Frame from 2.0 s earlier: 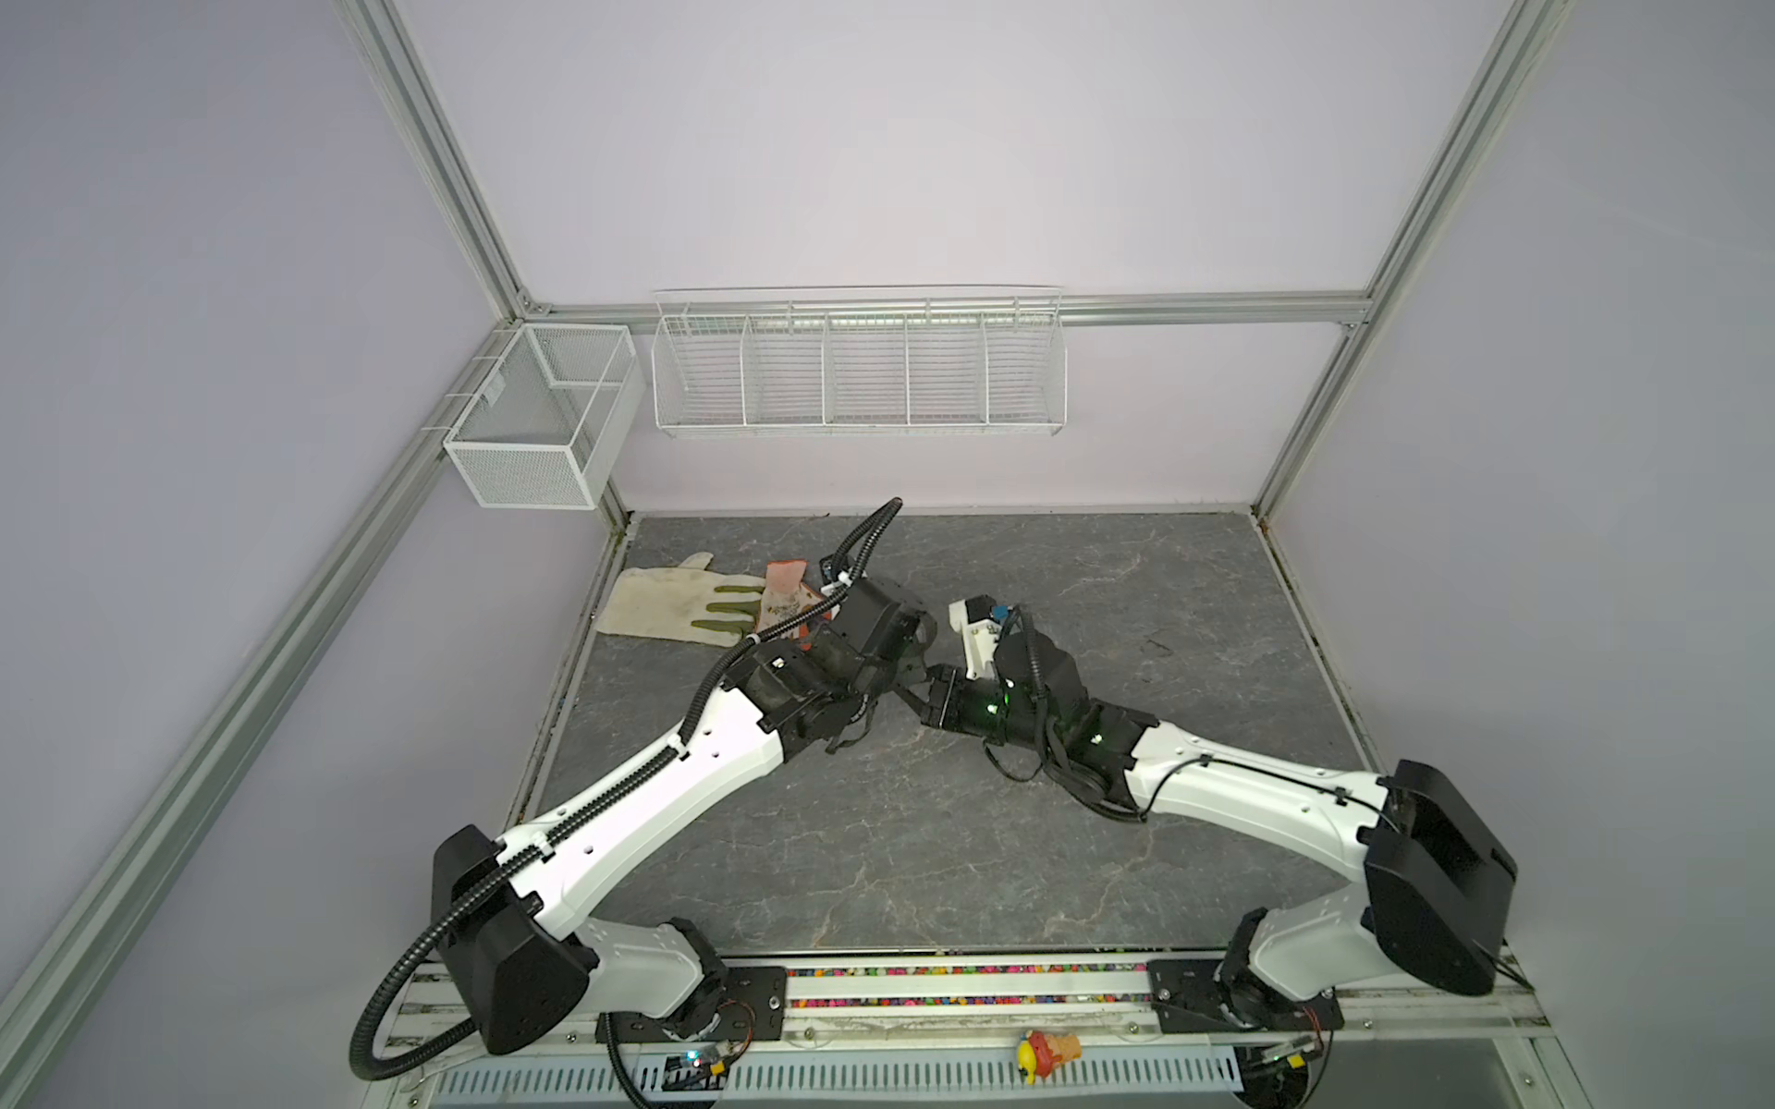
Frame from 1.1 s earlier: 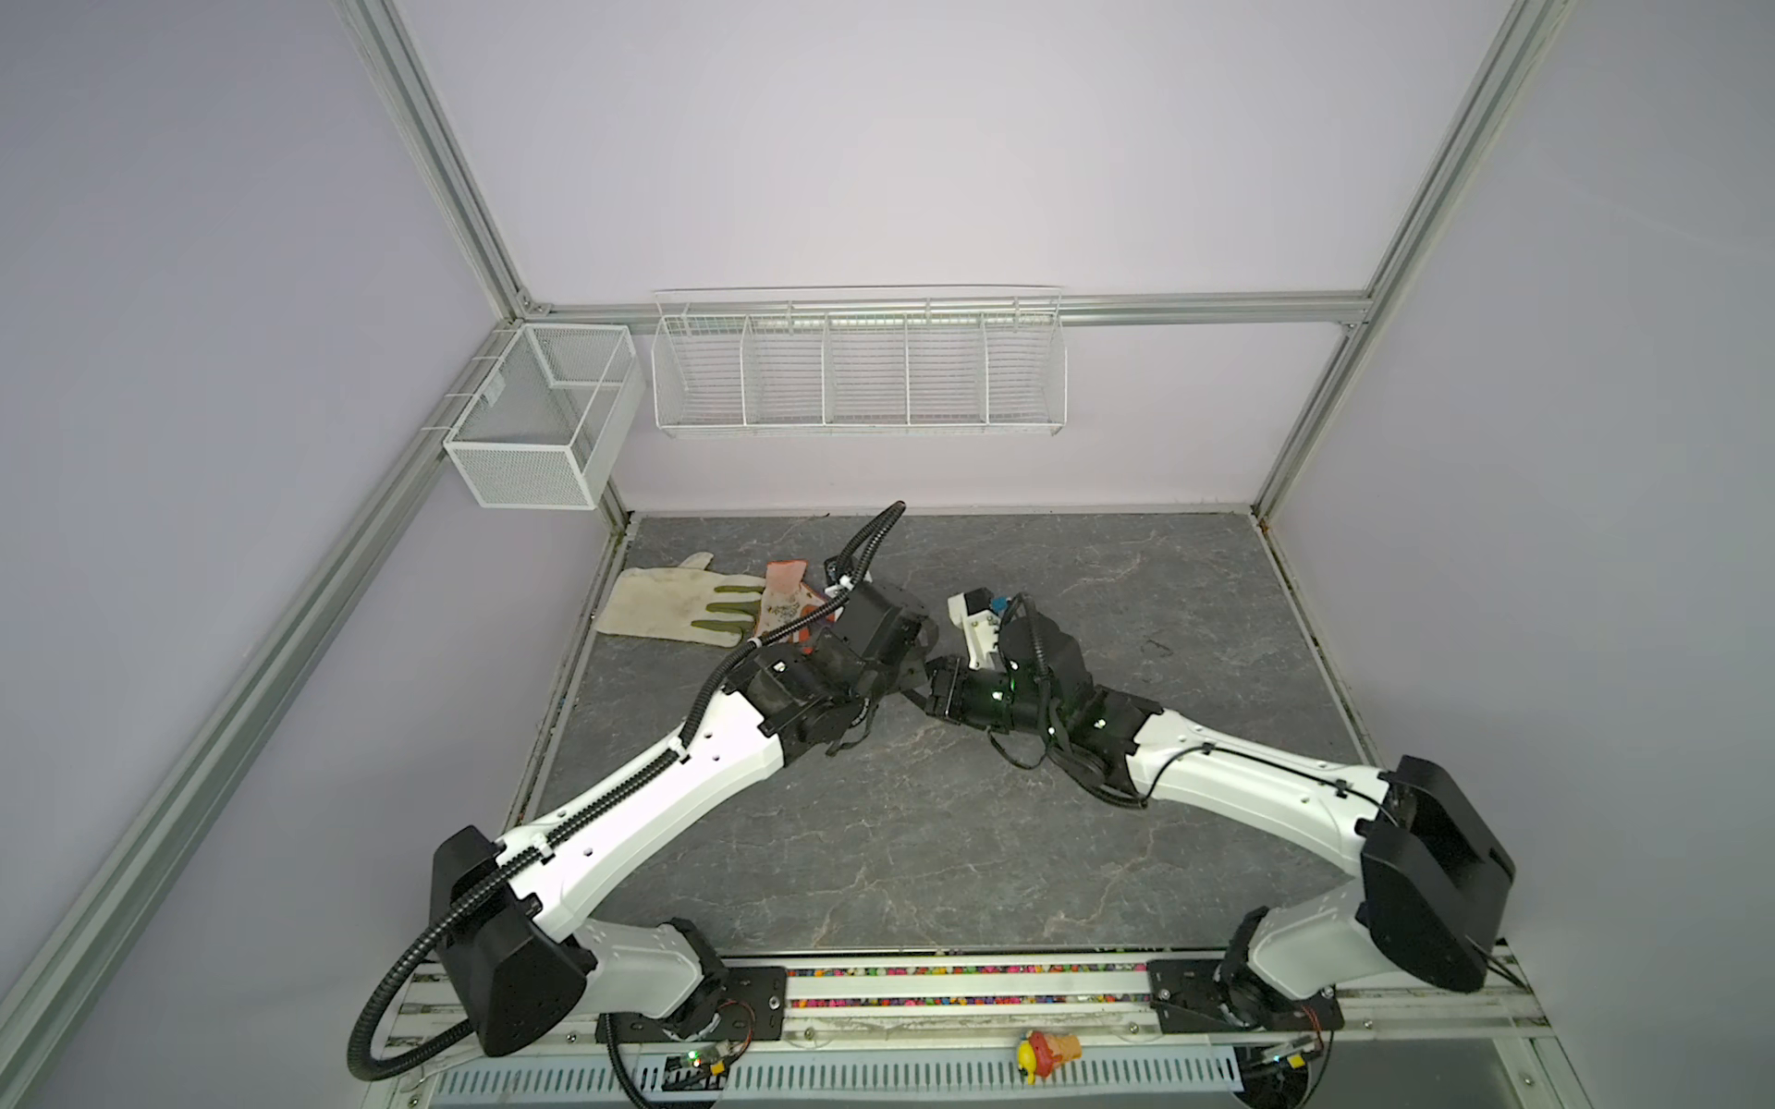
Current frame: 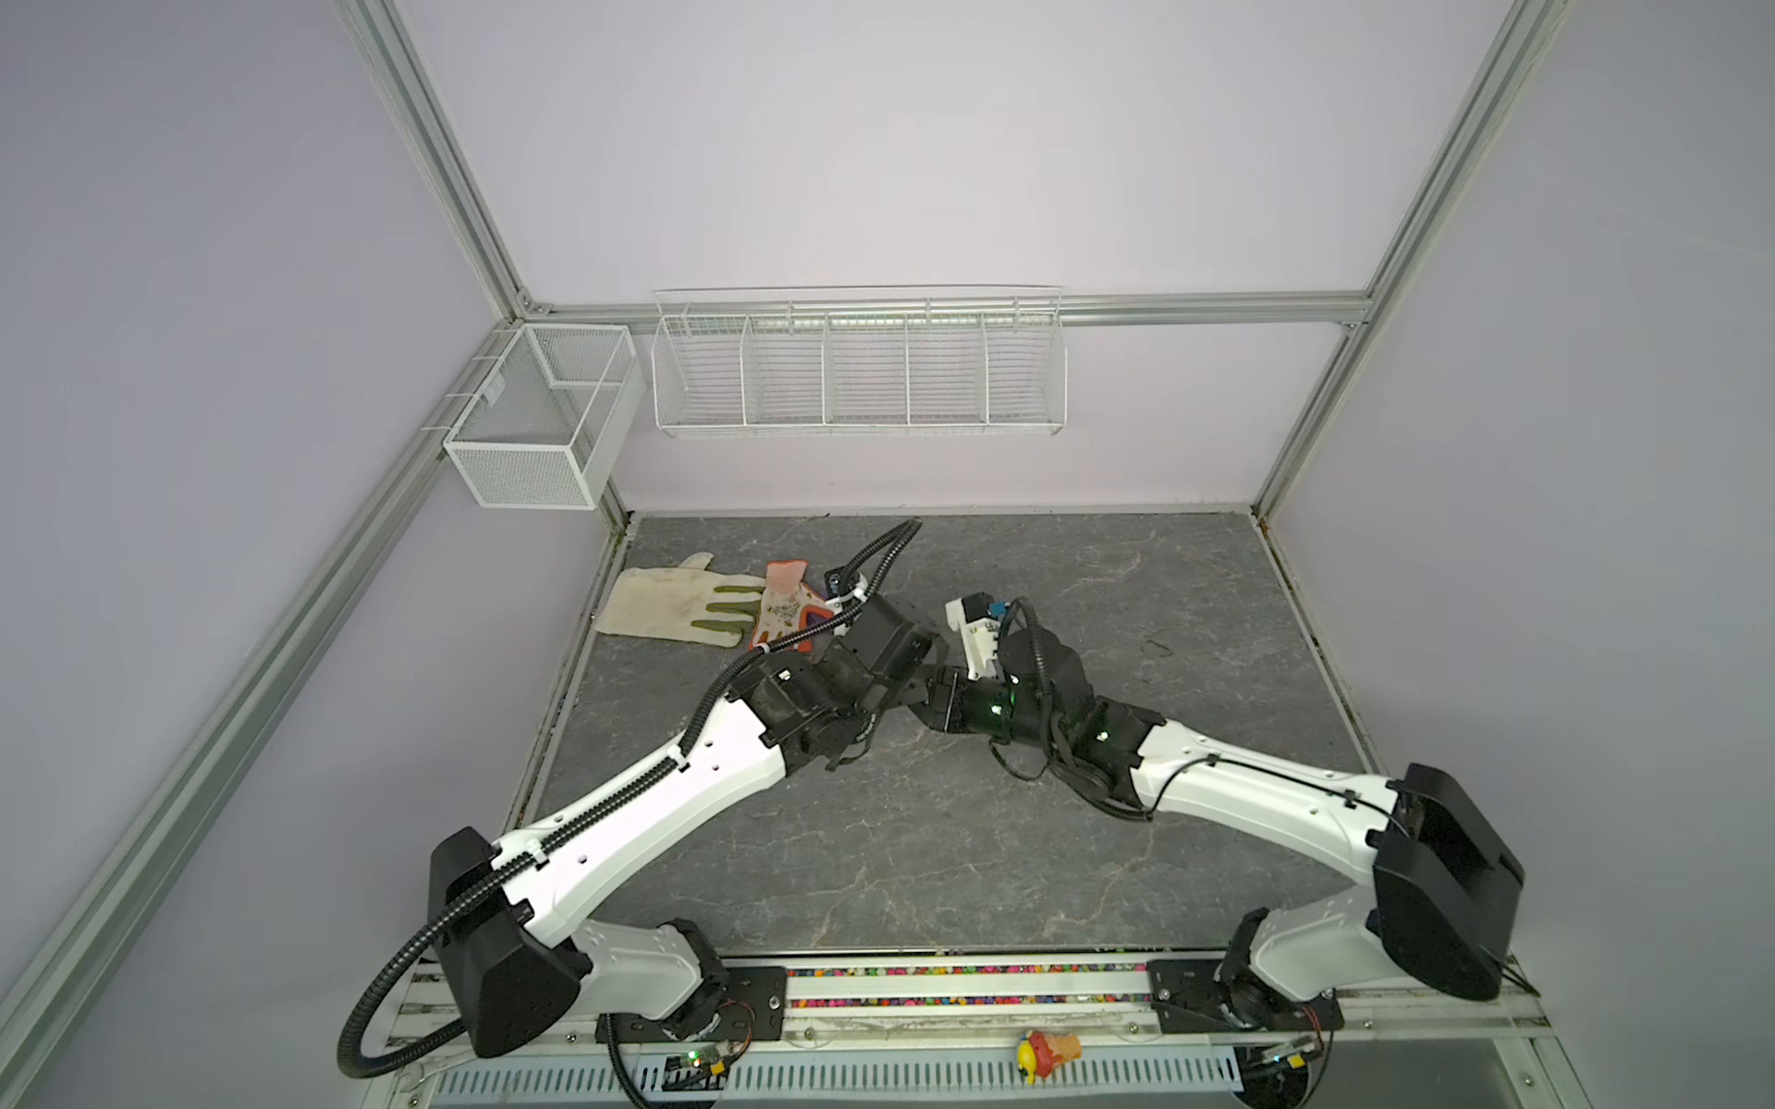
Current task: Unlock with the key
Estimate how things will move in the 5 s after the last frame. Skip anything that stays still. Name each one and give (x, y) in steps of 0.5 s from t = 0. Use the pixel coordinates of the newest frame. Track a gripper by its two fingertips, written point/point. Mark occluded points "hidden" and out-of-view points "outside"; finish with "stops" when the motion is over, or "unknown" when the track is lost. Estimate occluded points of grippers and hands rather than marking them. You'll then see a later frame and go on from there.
robot's left gripper: (883, 661)/(899, 657) (882, 650)/(899, 644) (884, 648)/(900, 642) (886, 645)/(902, 640) (886, 644)/(902, 639) (887, 640)/(903, 635) (891, 634)/(906, 629) stops
robot's right gripper: (890, 685)/(900, 686) (899, 684)/(907, 684) (898, 678)/(902, 678) (895, 671)/(897, 671) (894, 667)/(896, 667) (895, 669)/(906, 667) (904, 659)/(916, 657) (901, 651)/(909, 650) stops

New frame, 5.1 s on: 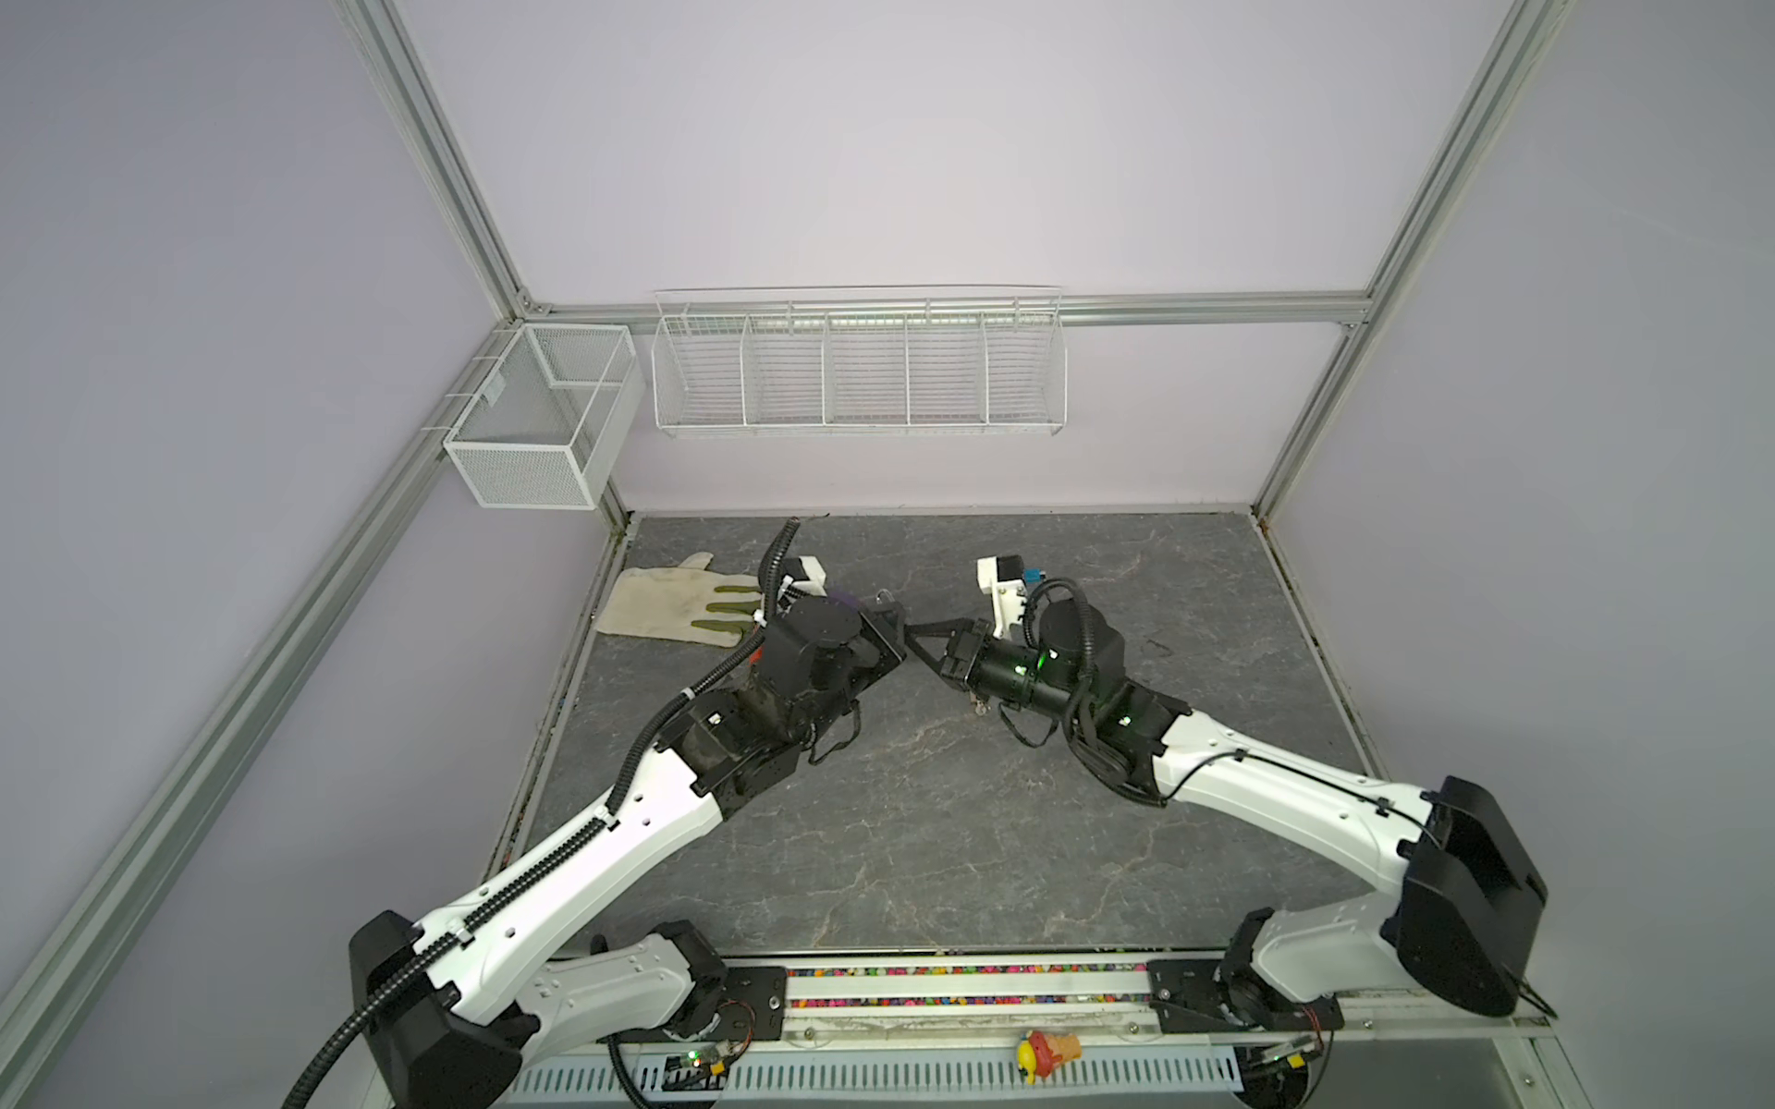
small blue padlock: (885, 610) (889, 622) (892, 645) (900, 694) (919, 711) (921, 712) (922, 714) (923, 711) (932, 715) hidden hidden
robot's left gripper: (891, 623)/(903, 614) (894, 628)/(906, 620) (885, 655)/(900, 652) (889, 706)/(904, 710) (913, 715)/(927, 723) (914, 710)/(927, 718) (910, 711)/(924, 720) (908, 709)/(921, 716) (920, 751)/(935, 751) (926, 808)/(941, 807) (914, 812)/(939, 811)
robot's right gripper: (899, 633)/(900, 634) (903, 641)/(906, 642) (934, 639)/(957, 636) (942, 659)/(979, 649) (932, 677)/(973, 657) (921, 686)/(961, 660) (930, 687)/(970, 657) (957, 705)/(998, 677) (1031, 715)/(1084, 705) (1051, 711)/(1104, 714) (1055, 710)/(1107, 715)

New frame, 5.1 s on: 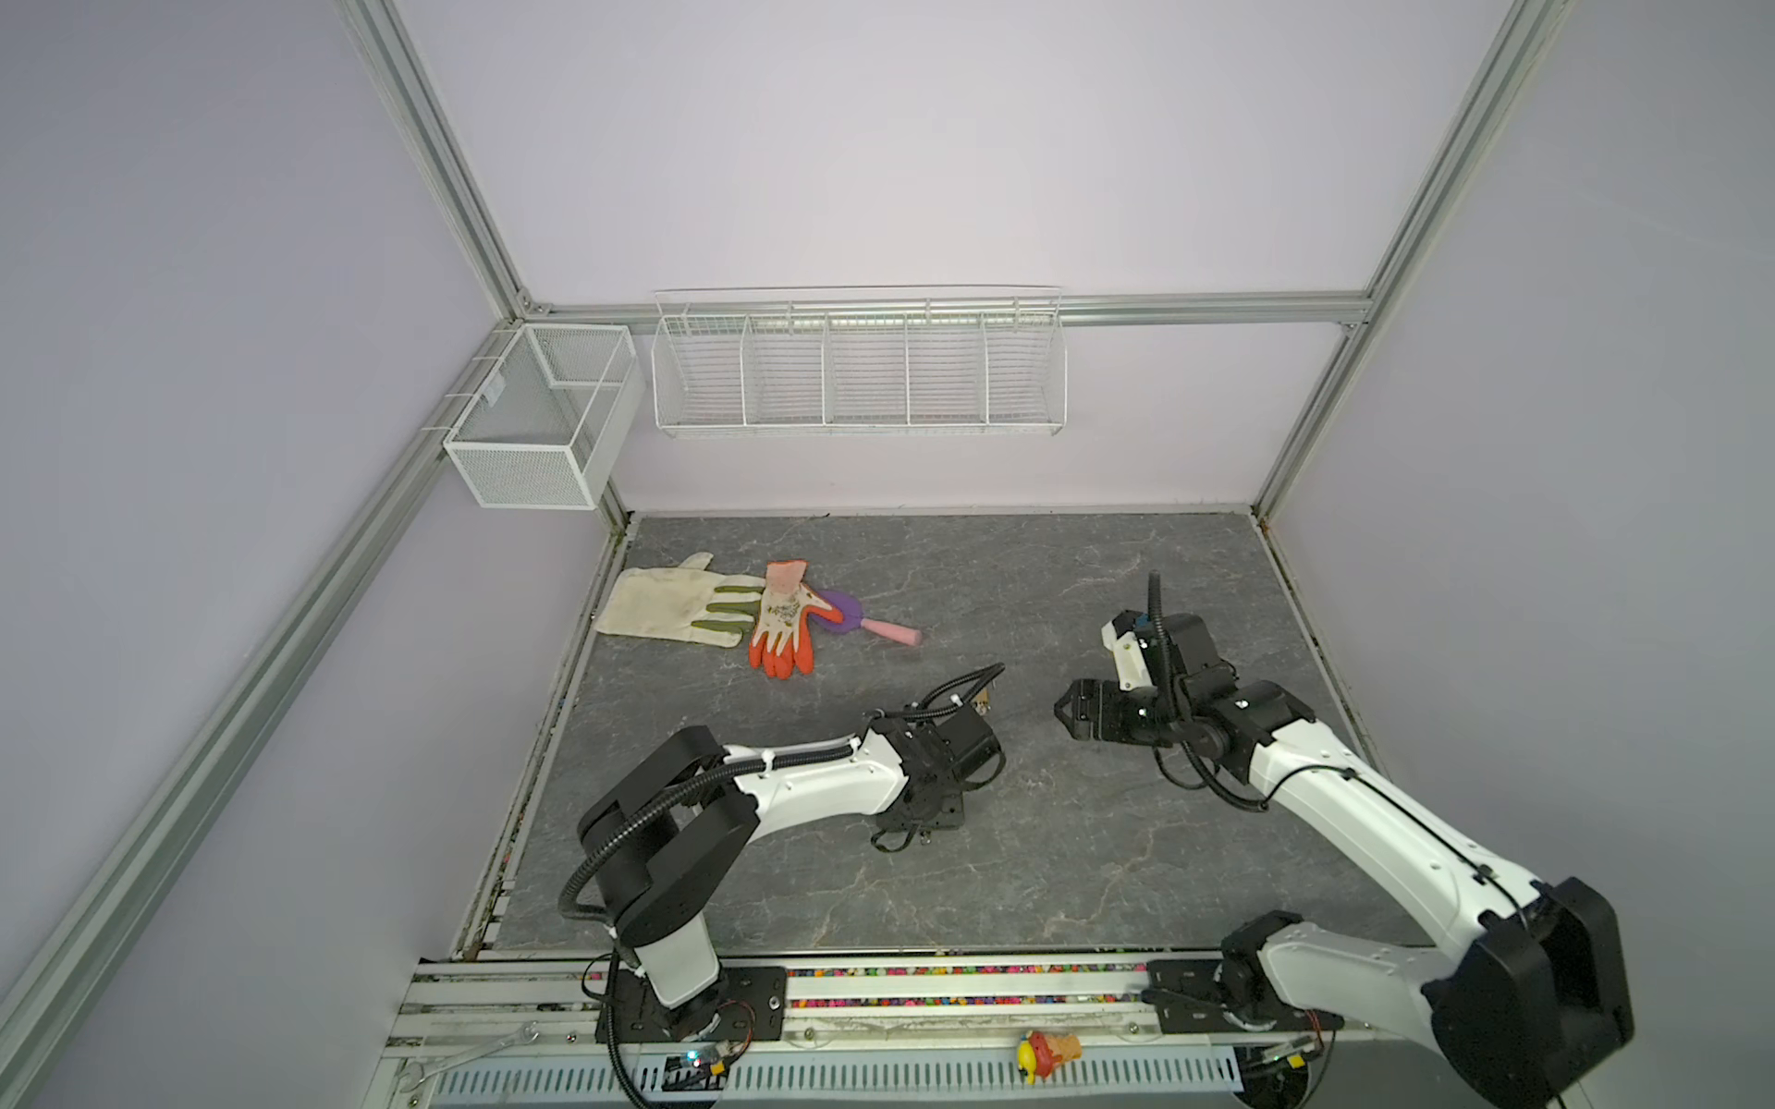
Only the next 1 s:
robot's left gripper: (908, 813)/(943, 811) (820, 669)/(896, 653) (612, 687)/(685, 655)
robot's right gripper: (1056, 709)/(1108, 714) (1152, 646)/(1217, 664) (1183, 666)/(1246, 678)

